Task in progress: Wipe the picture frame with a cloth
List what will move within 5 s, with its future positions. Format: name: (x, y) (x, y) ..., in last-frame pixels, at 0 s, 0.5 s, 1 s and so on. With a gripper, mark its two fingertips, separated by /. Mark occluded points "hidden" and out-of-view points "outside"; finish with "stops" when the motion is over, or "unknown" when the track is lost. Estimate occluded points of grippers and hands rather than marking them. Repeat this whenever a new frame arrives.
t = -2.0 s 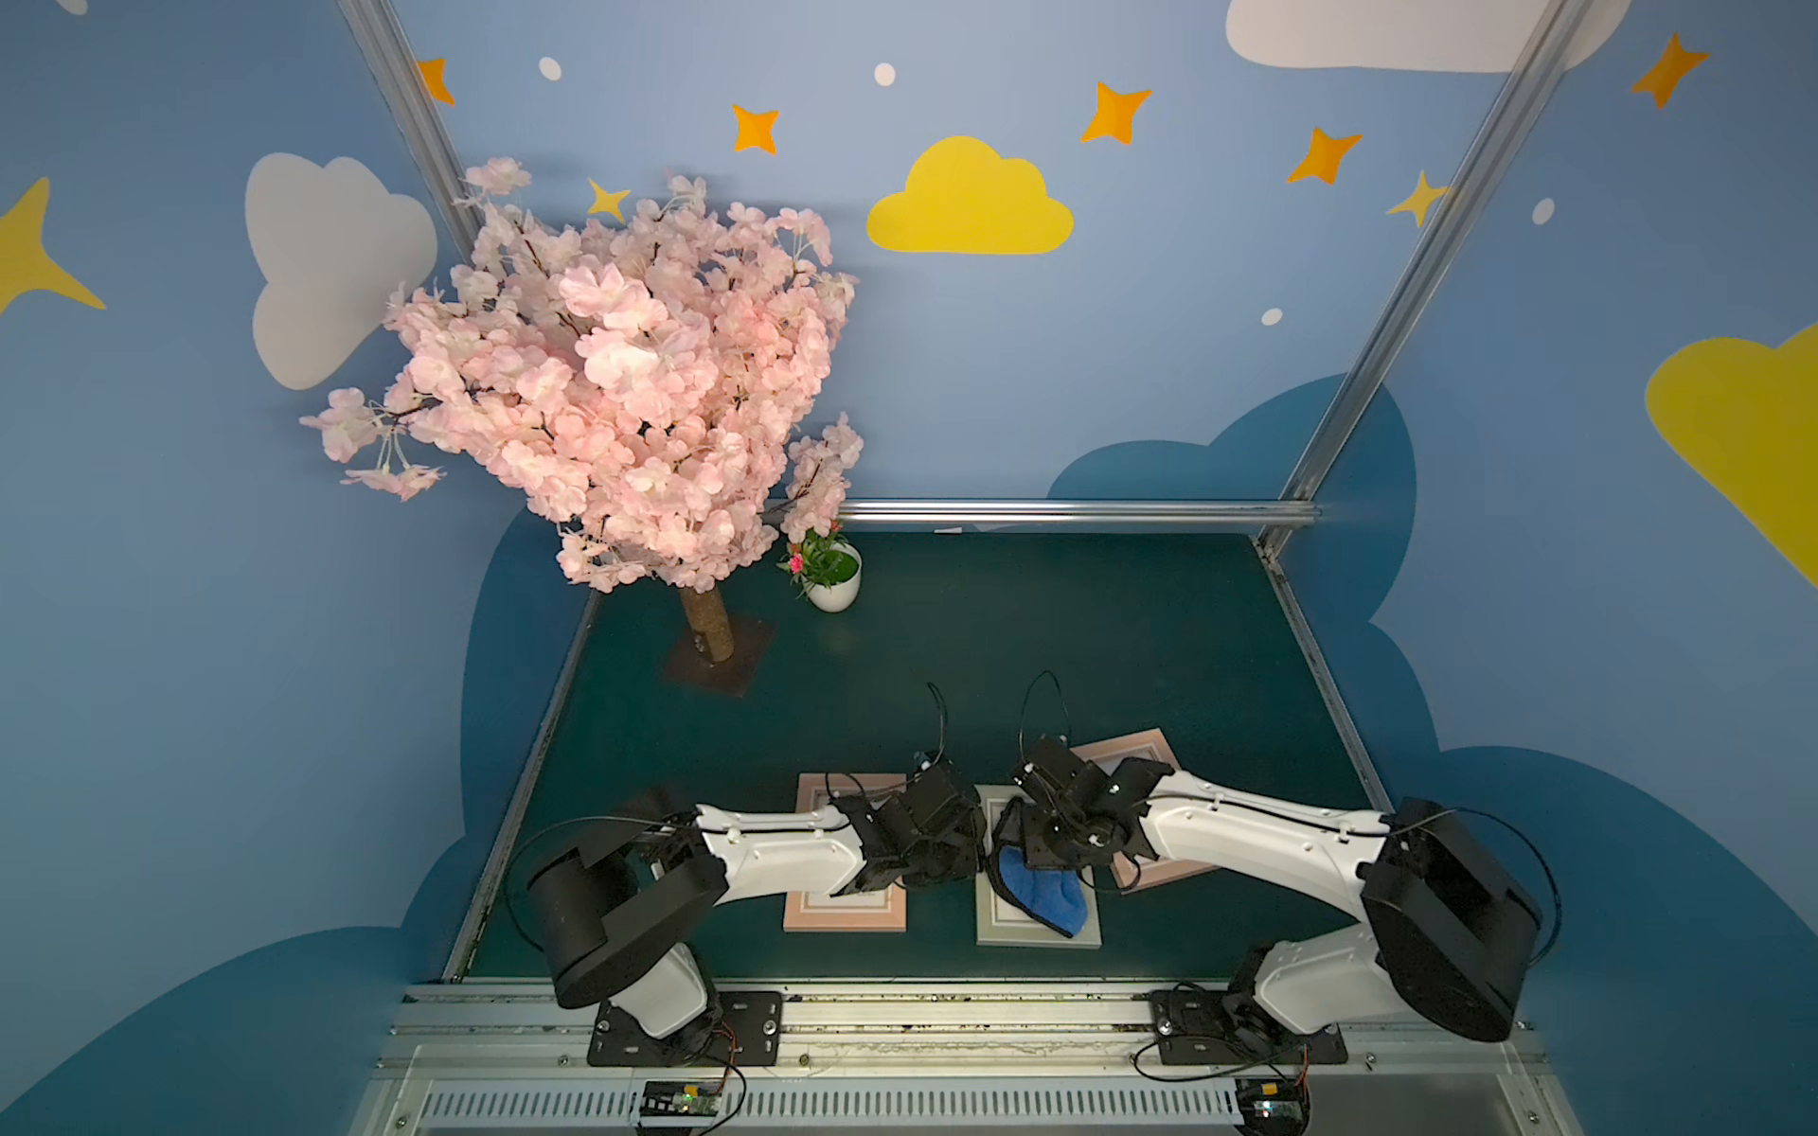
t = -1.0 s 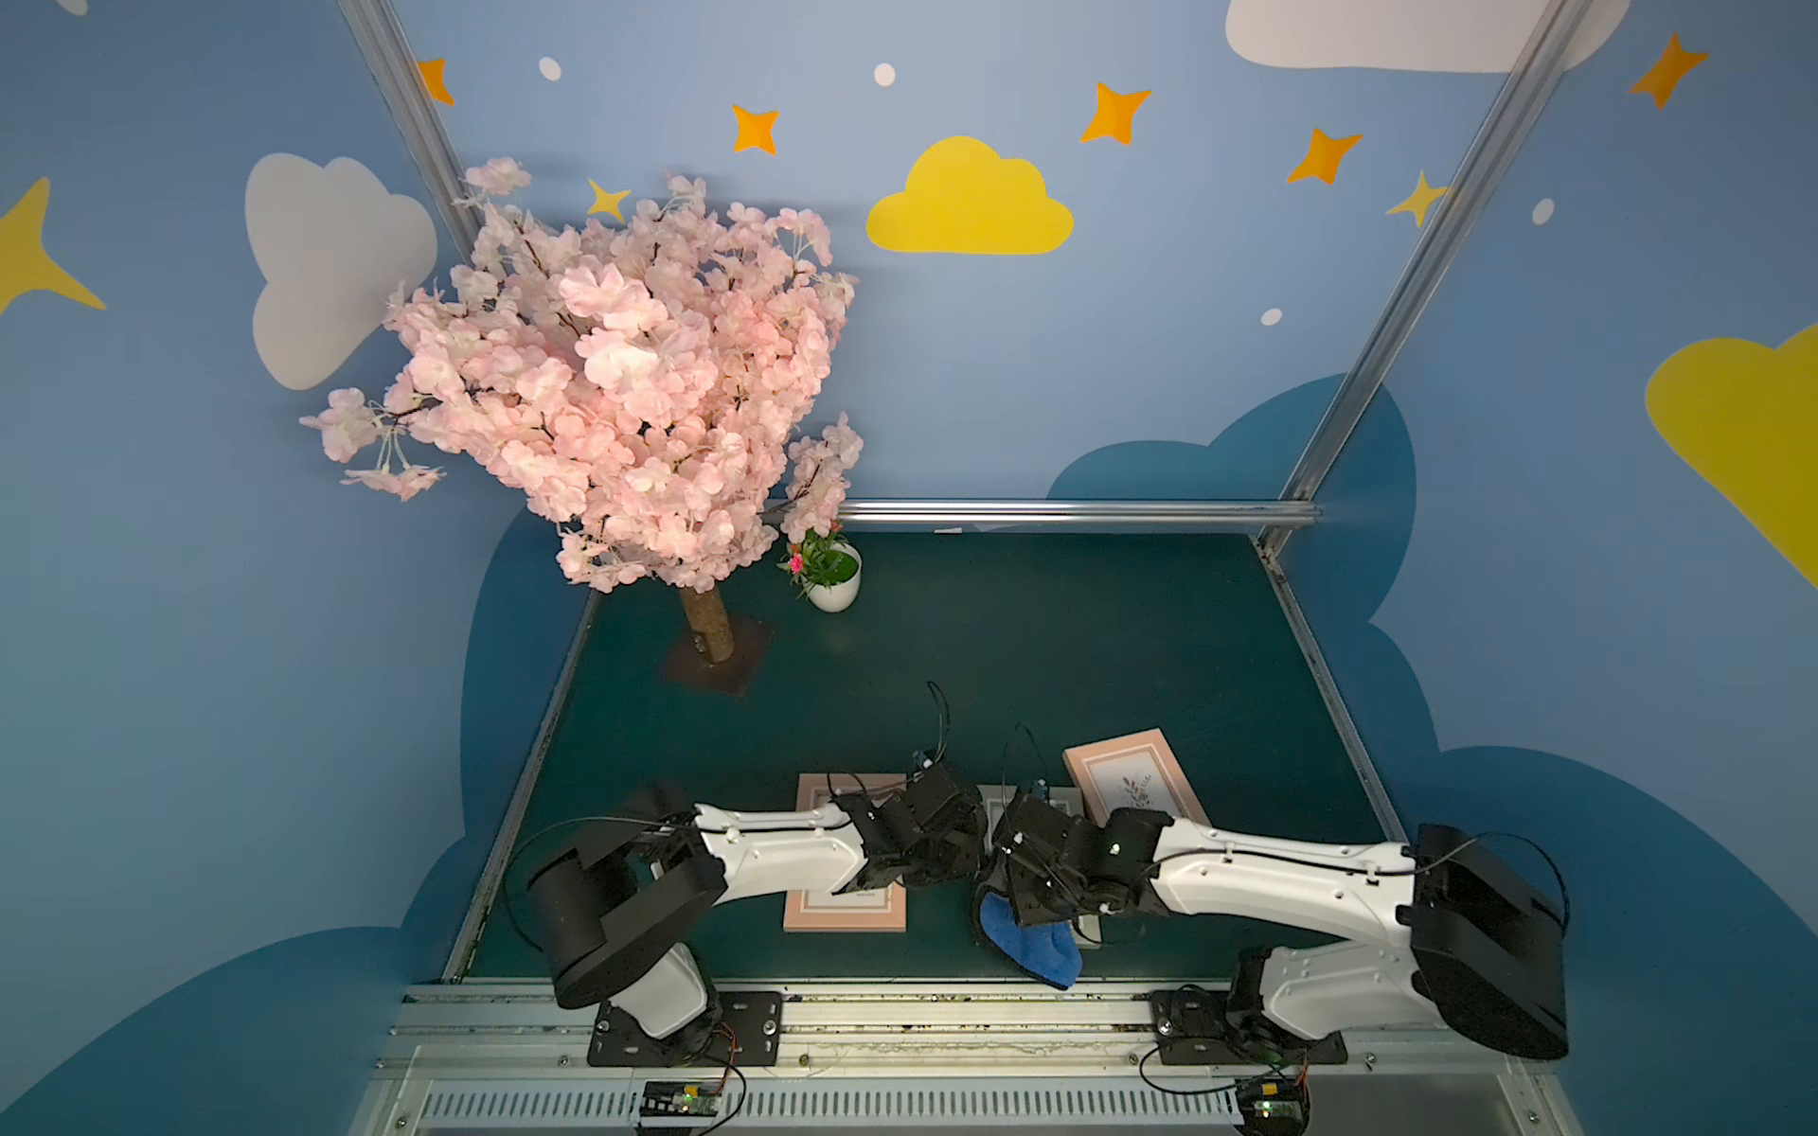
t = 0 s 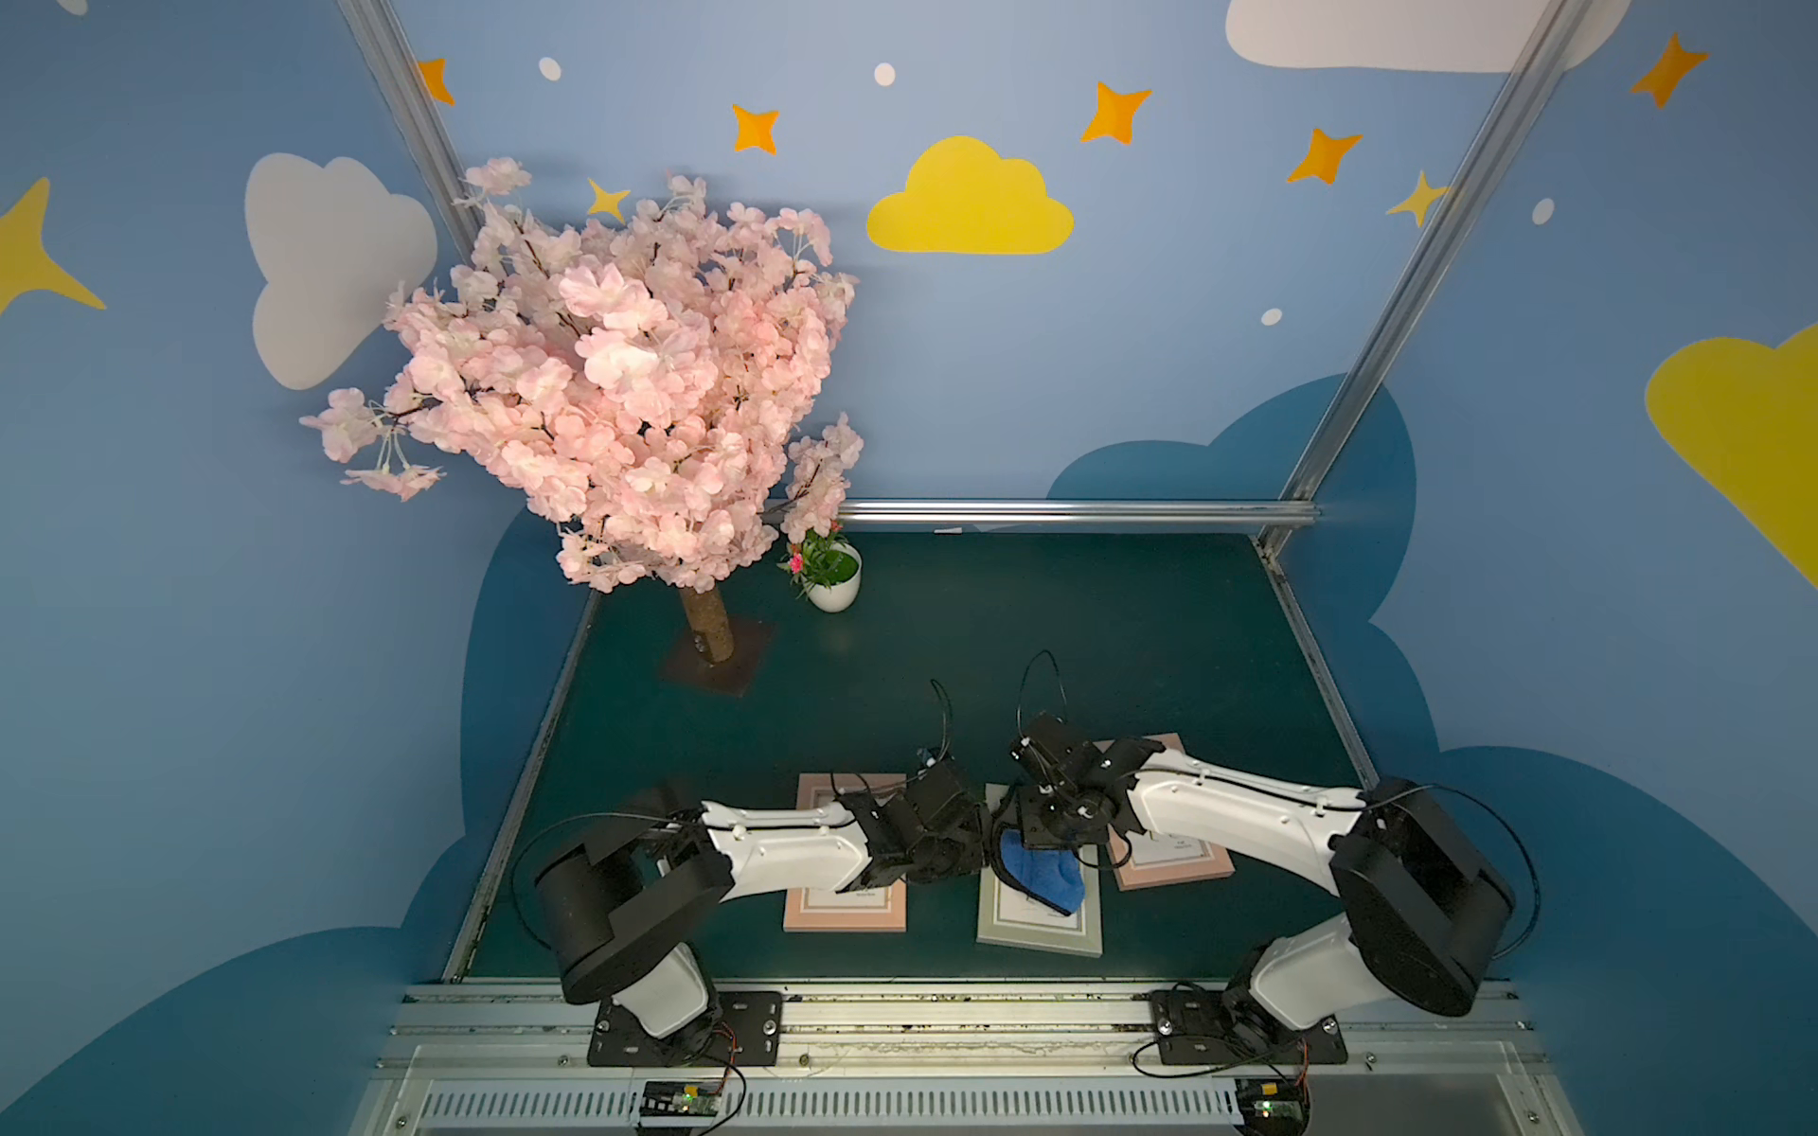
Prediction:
blue cloth: (1037, 861) (1034, 873) (1034, 923) (1035, 892) (1038, 863) (1040, 880) (1042, 896) (1049, 883) (1059, 859) (1068, 836) (1058, 806)
robot's left gripper: (982, 855)/(986, 854) (982, 855)/(986, 854) (982, 855)/(986, 854) (982, 855)/(985, 854) (981, 854)/(985, 854) (981, 854)/(984, 853) (981, 853)/(984, 853) (980, 853)/(984, 853) (945, 865)/(962, 863) (924, 807)/(962, 805) (980, 805)/(1017, 817)
robot's right gripper: (1039, 828)/(1041, 828) (1033, 849)/(1035, 849) (1039, 899)/(1042, 898) (1036, 850)/(1038, 850) (1039, 827)/(1041, 827) (1045, 886)/(1047, 886) (1047, 889)/(1050, 888) (1040, 829)/(1042, 829) (1058, 840)/(1060, 840) (1080, 816)/(1082, 816) (1079, 777)/(1081, 778)

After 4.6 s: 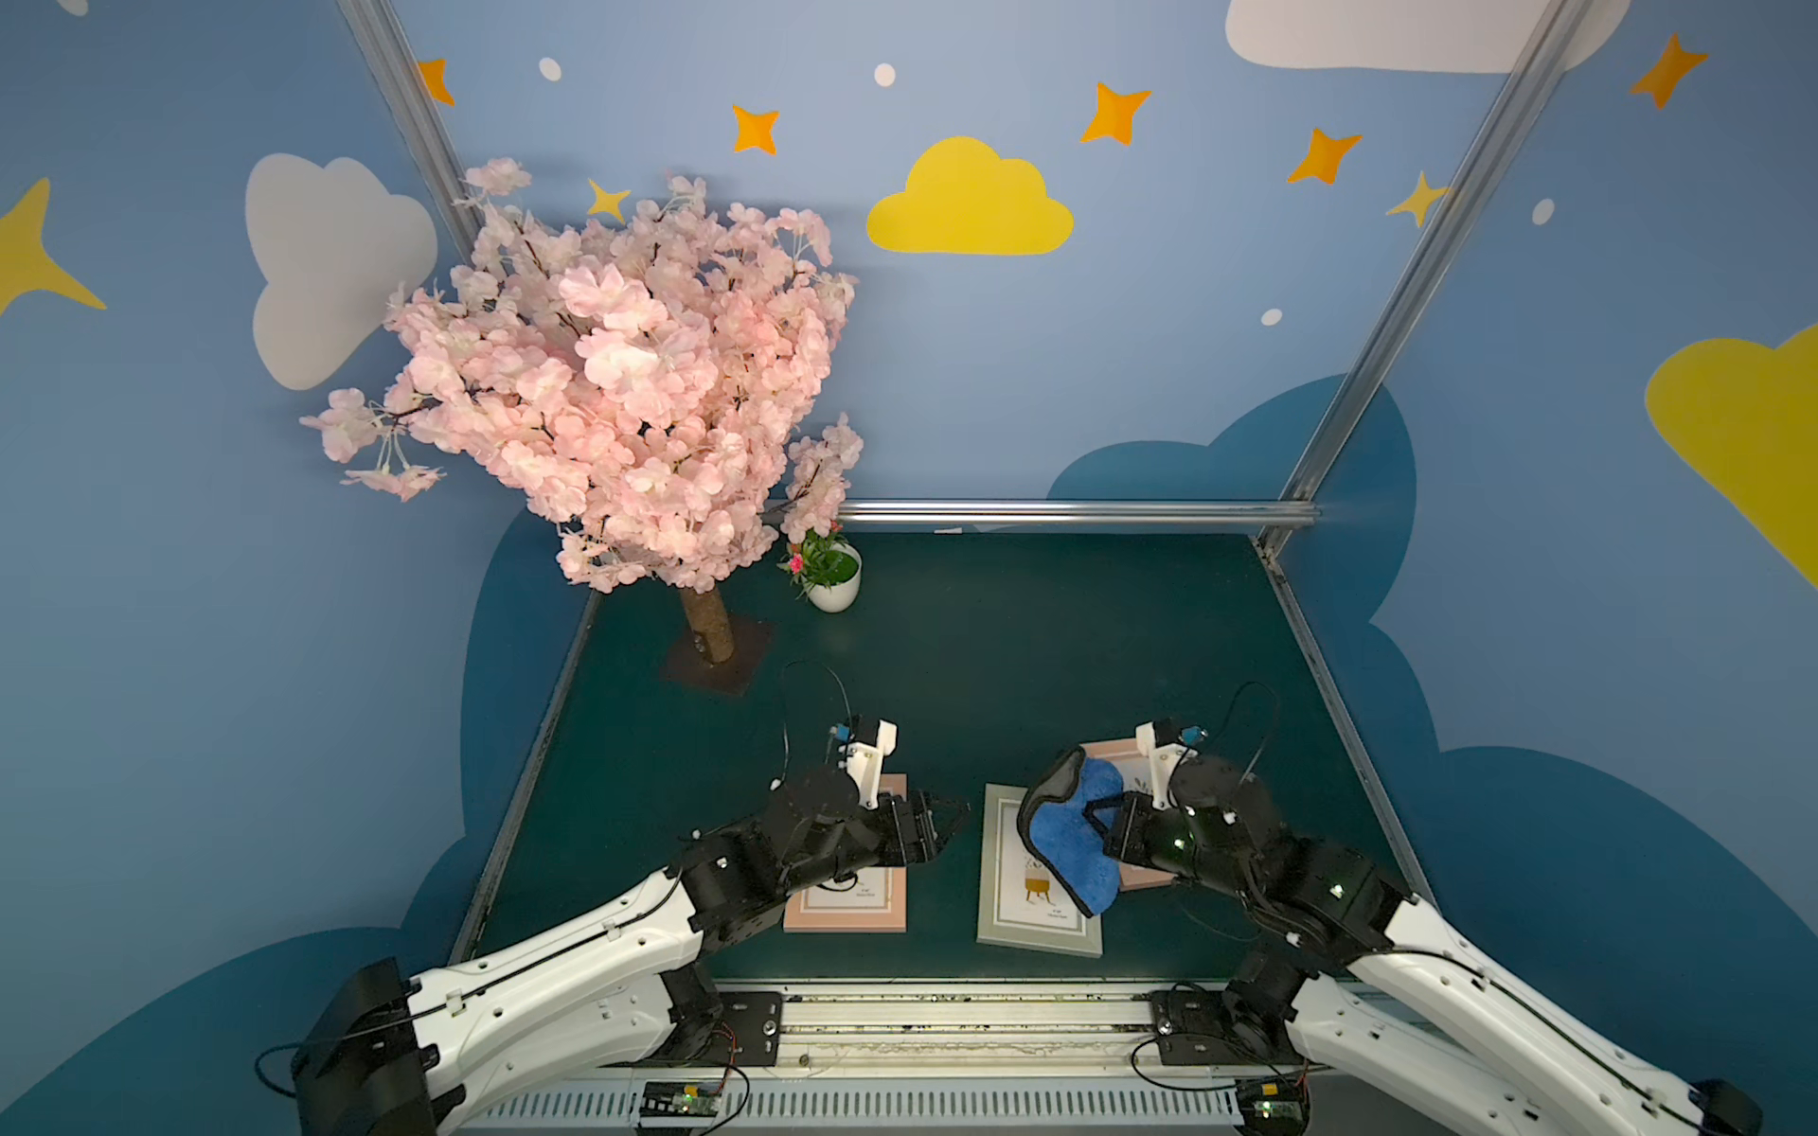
blue cloth: (1071, 829) (1053, 797) (1036, 772) (1024, 763) (1016, 758) (1011, 771) (1004, 815) (1012, 857) stops
robot's left gripper: (930, 809)/(970, 810) (987, 795)/(1022, 805) (1002, 786)/(1033, 791) (1009, 787)/(1035, 784) (1016, 779)/(1029, 776) (1014, 778)/(1015, 778) (1010, 816)/(1010, 816) (1021, 862)/(1022, 862) (982, 895)/(1029, 898) (968, 854)/(1039, 860) (961, 873)/(1025, 875)
robot's right gripper: (1086, 806)/(1088, 806) (1072, 767)/(1073, 768) (1044, 747)/(1046, 748) (1029, 744)/(1030, 745) (1017, 742)/(1019, 743) (1013, 748)/(1015, 749) (1026, 790)/(1038, 794) (1076, 867)/(1104, 875) stops

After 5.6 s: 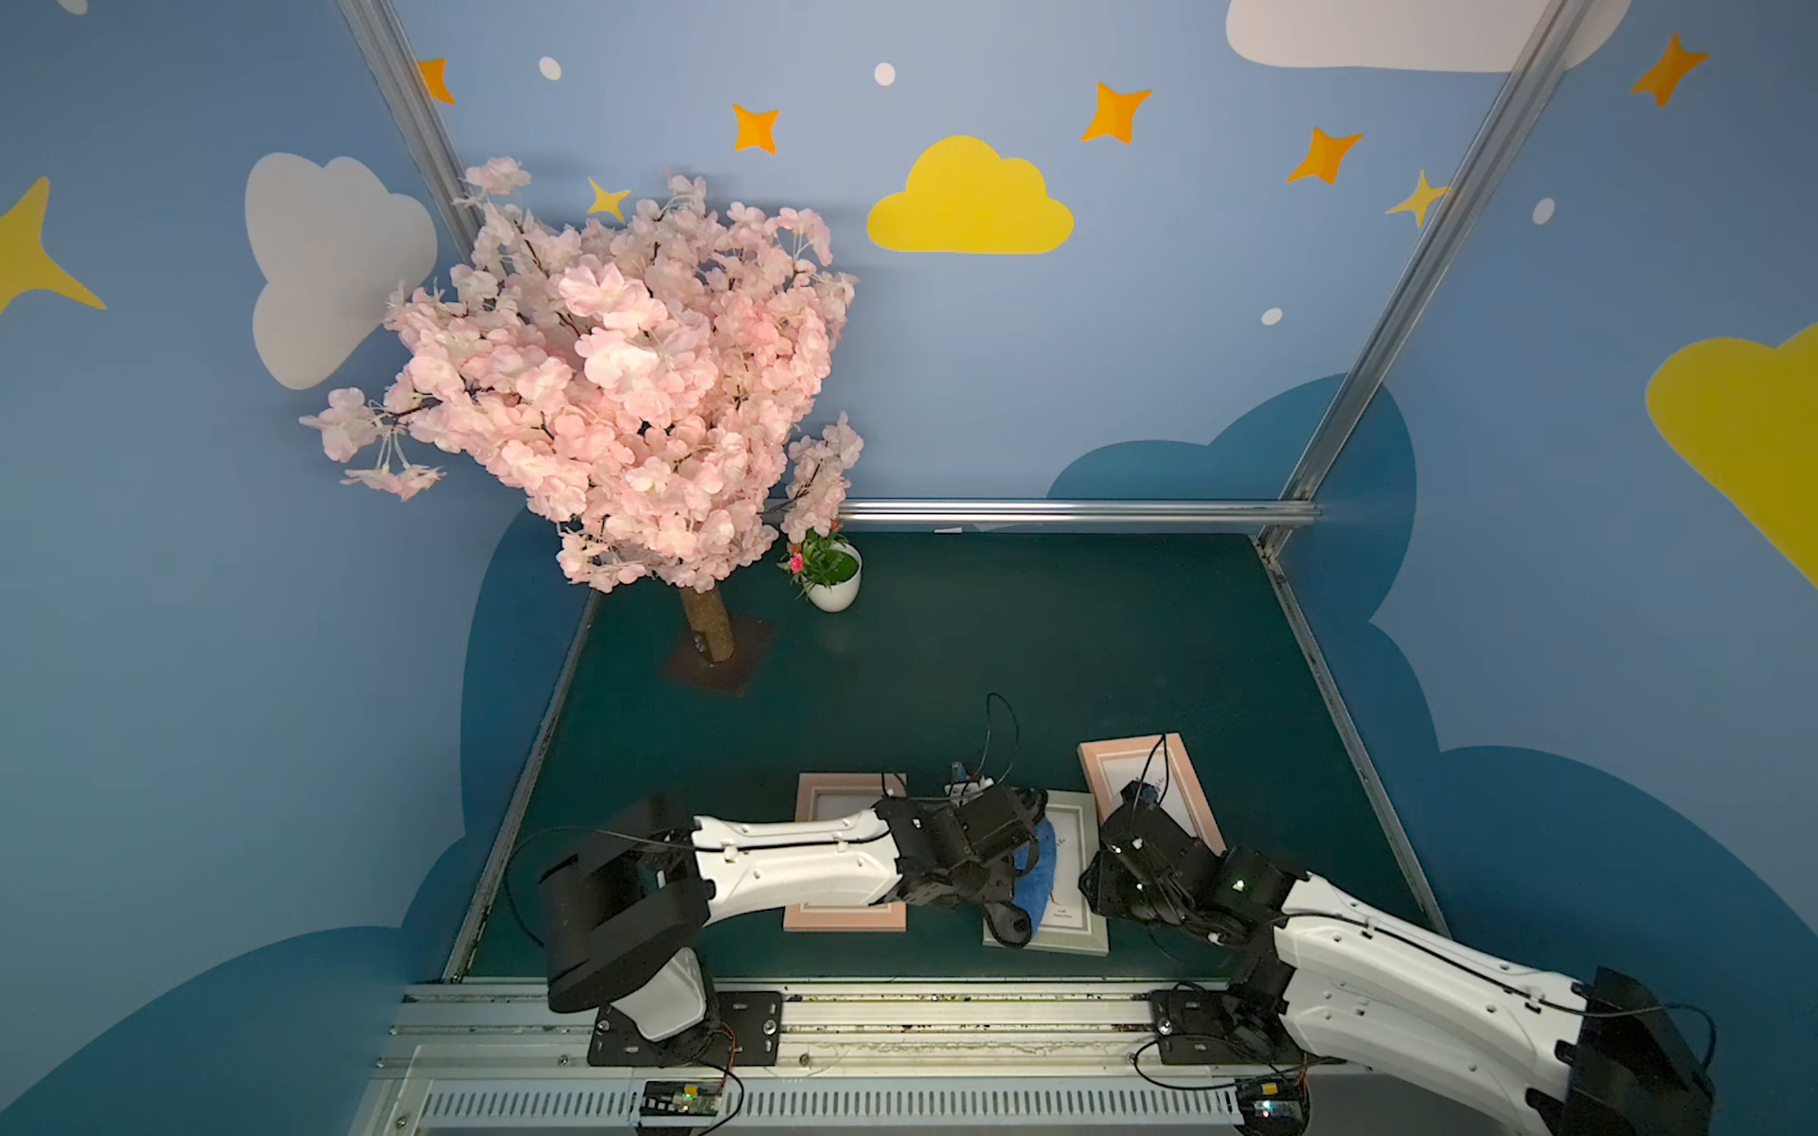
blue cloth: (1017, 866) (1019, 883) (1016, 867) (1009, 818) (1006, 827) (1003, 877) (1003, 858) (994, 801) (1003, 835) stops
robot's left gripper: (991, 875)/(1000, 876) (996, 903)/(999, 903) (996, 892)/(999, 892) (985, 816)/(988, 816) (988, 821)/(991, 822) (984, 897)/(987, 897) (980, 884)/(983, 884) (975, 813)/(977, 813) (980, 846)/(983, 846) (984, 897)/(987, 897) (985, 834)/(987, 834)
robot's right gripper: (1083, 879)/(1105, 883) (1088, 876)/(1099, 878) (1083, 871)/(1093, 873) (1070, 863)/(1081, 865) (1068, 861)/(1079, 863) stops

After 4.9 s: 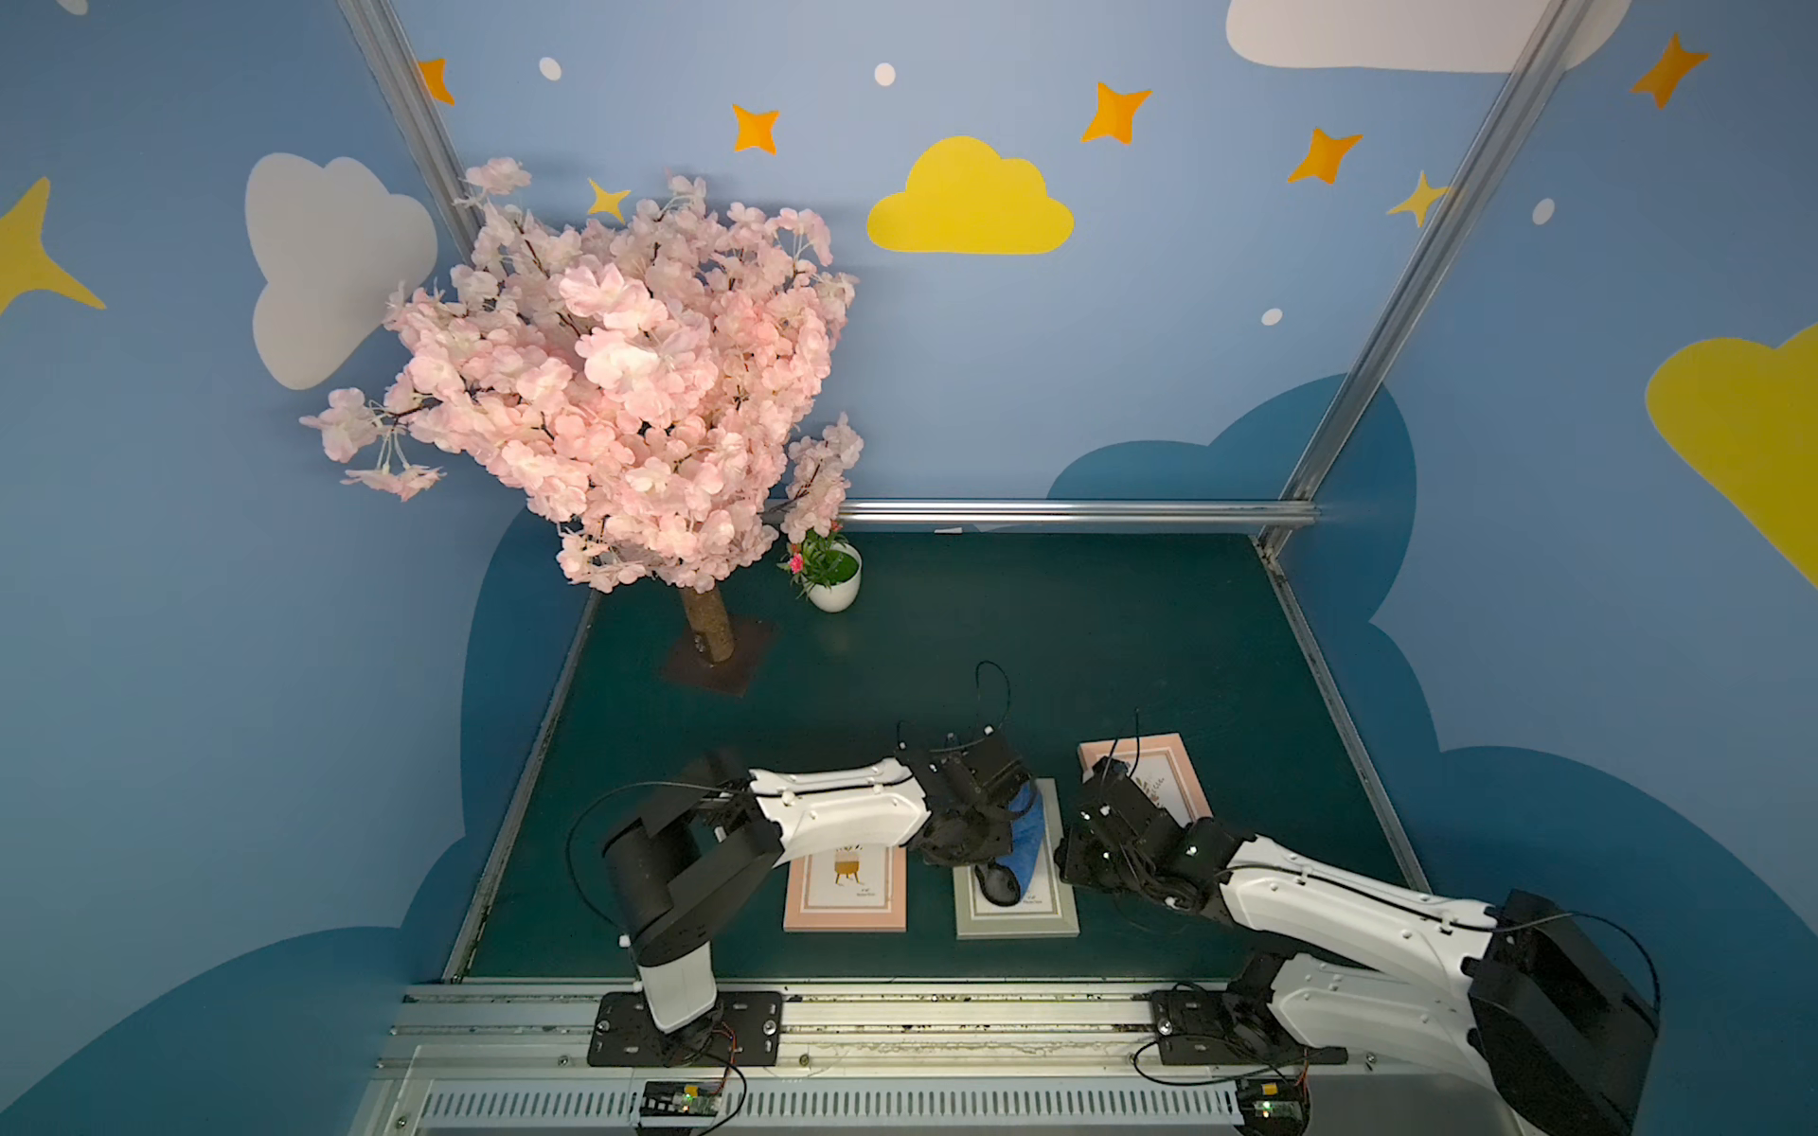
blue cloth: (1006, 835) (1000, 809) (996, 870) (993, 872) (993, 825) (991, 840) (991, 895) (987, 850) (987, 824) (997, 865) (994, 903)
robot's left gripper: (986, 849)/(989, 849) (981, 823)/(983, 822) (971, 893)/(974, 894) (973, 892)/(975, 892) (966, 813)/(969, 813) (969, 848)/(972, 848) (964, 910)/(967, 911) (961, 844)/(963, 844) (960, 821)/(963, 820) (977, 883)/(980, 883) (970, 908)/(973, 908)

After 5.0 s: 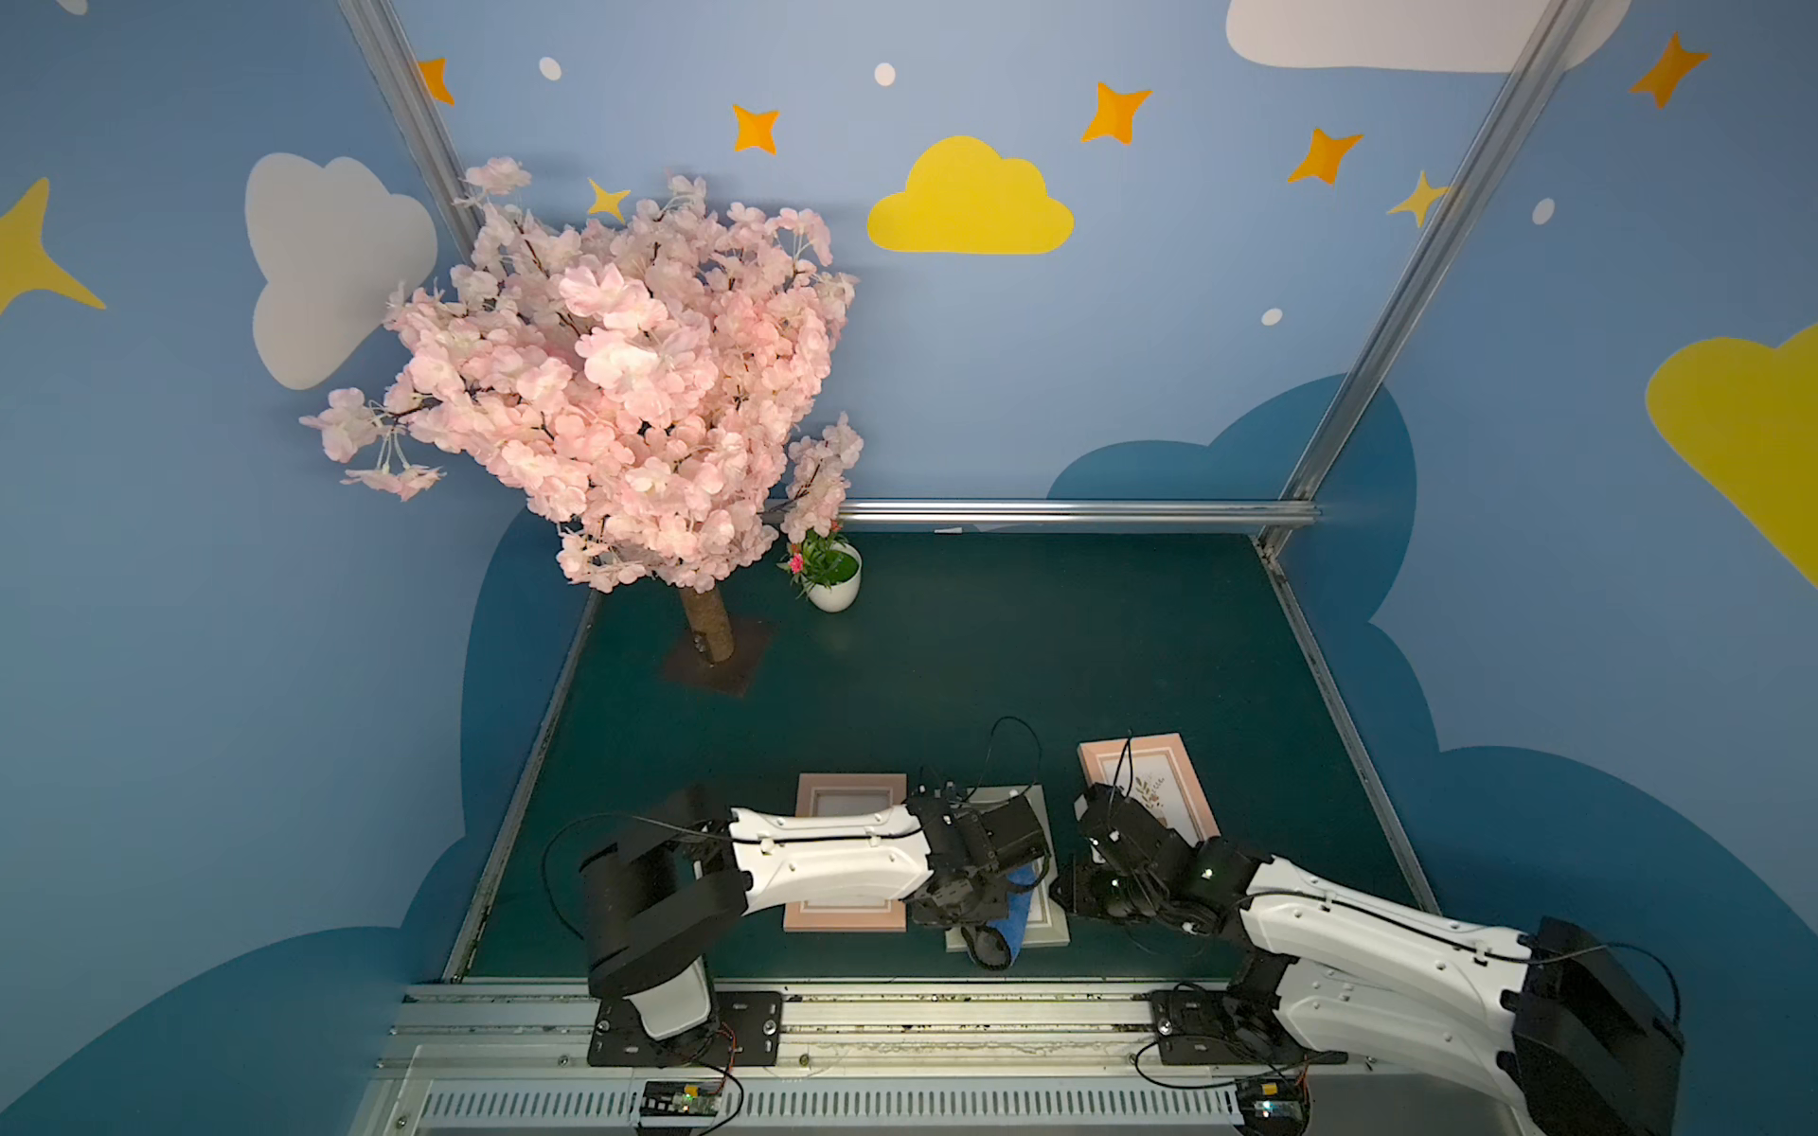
blue cloth: (994, 903) (974, 824) (974, 831) (978, 844) (974, 866) (953, 876) (958, 834) (959, 826) (959, 862) (959, 851) (961, 823)
gray-green picture frame: (1003, 866) (977, 849) stops
robot's left gripper: (970, 908)/(973, 908) (952, 833)/(954, 833) (952, 830)/(955, 830) (954, 853)/(957, 853) (952, 878)/(955, 877) (923, 892)/(926, 892) (932, 829)/(934, 829) (938, 813)/(940, 813) (933, 881)/(936, 881) (936, 877)/(938, 877) (950, 809)/(953, 809)
robot's right gripper: (1053, 888)/(1068, 890) (1058, 895)/(1074, 897) (1050, 888)/(1068, 890) (1028, 860)/(1049, 864) (1023, 852)/(1036, 854) (1015, 854)/(1023, 855) stops

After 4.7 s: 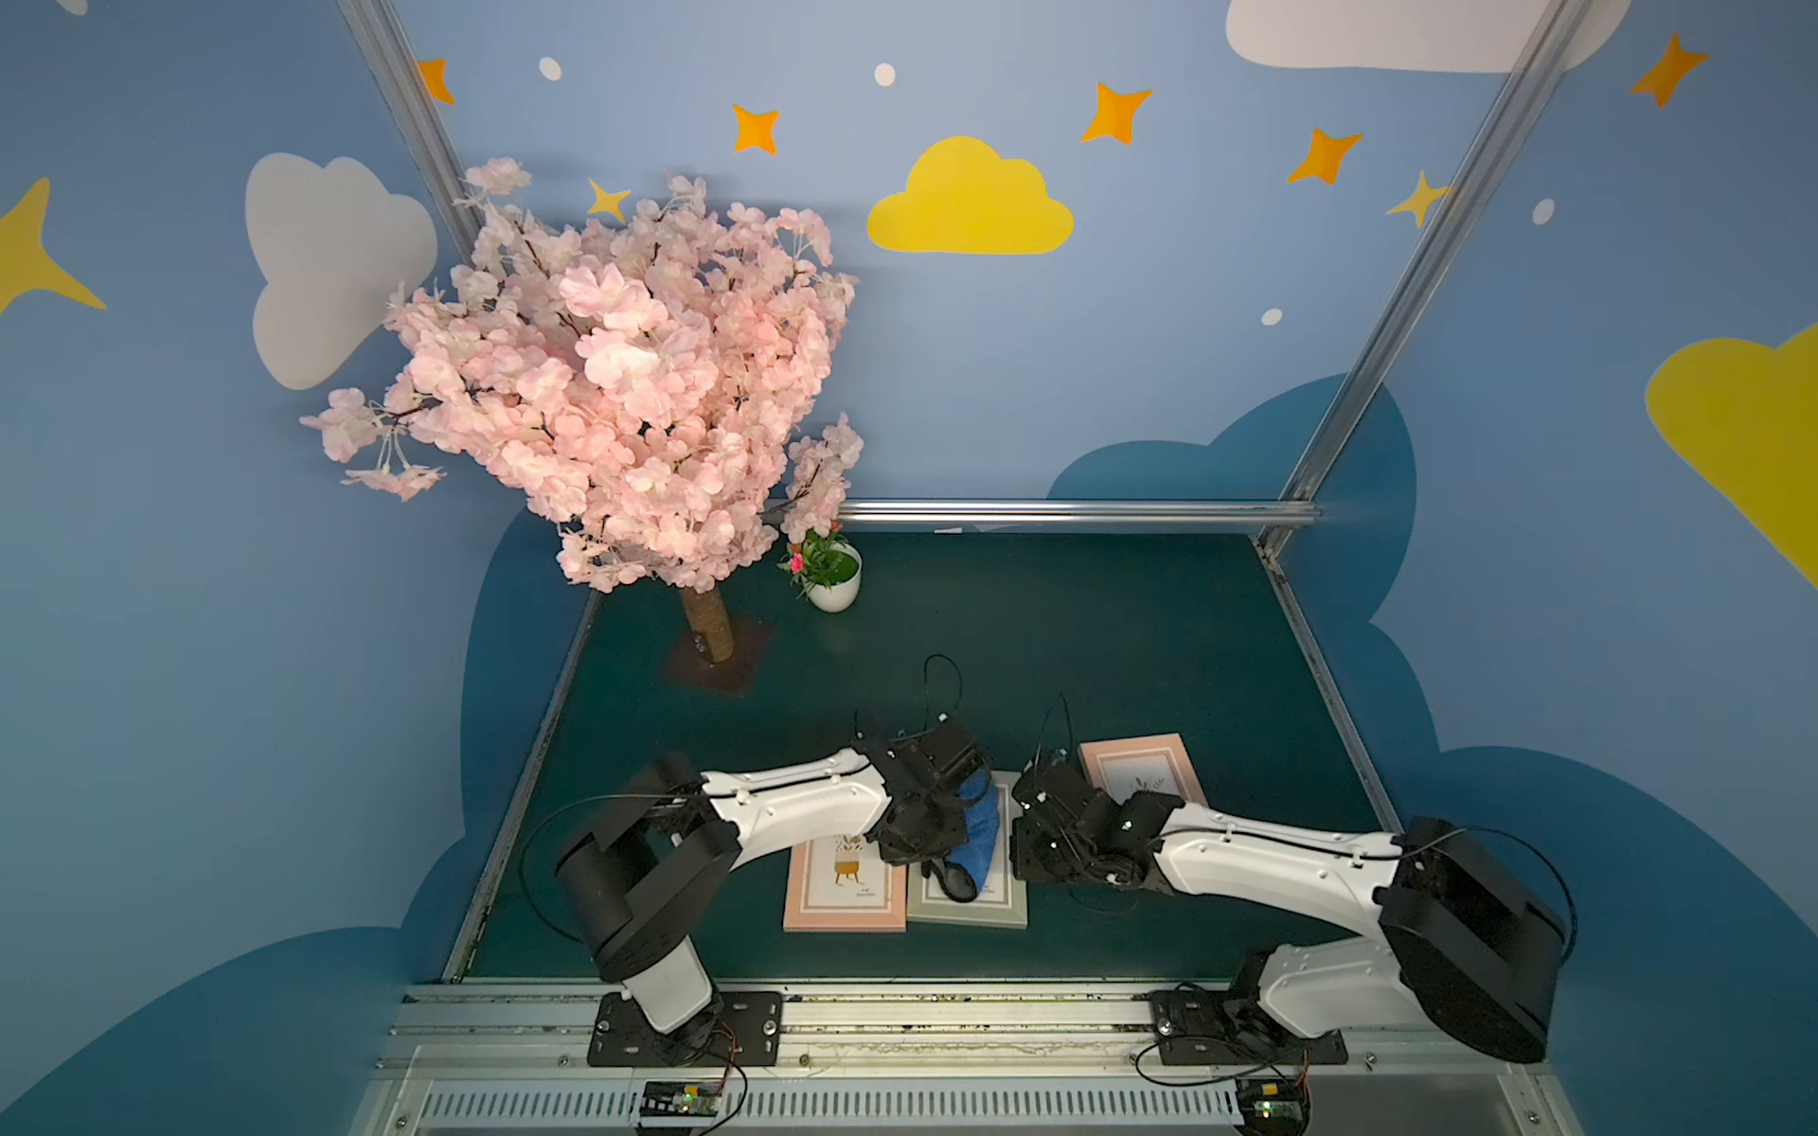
blue cloth: (960, 832) (962, 816) (961, 844) (965, 866) (975, 825) (975, 799) (972, 835) (965, 858) (947, 831) (935, 795) (935, 782)
robot's left gripper: (940, 847)/(942, 847) (949, 803)/(952, 803) (939, 857)/(942, 856) (939, 888)/(942, 887) (961, 837)/(964, 837) (957, 807)/(959, 806) (950, 842)/(952, 841) (933, 884)/(936, 884) (933, 830)/(935, 830) (927, 804)/(929, 803) (931, 786)/(934, 786)

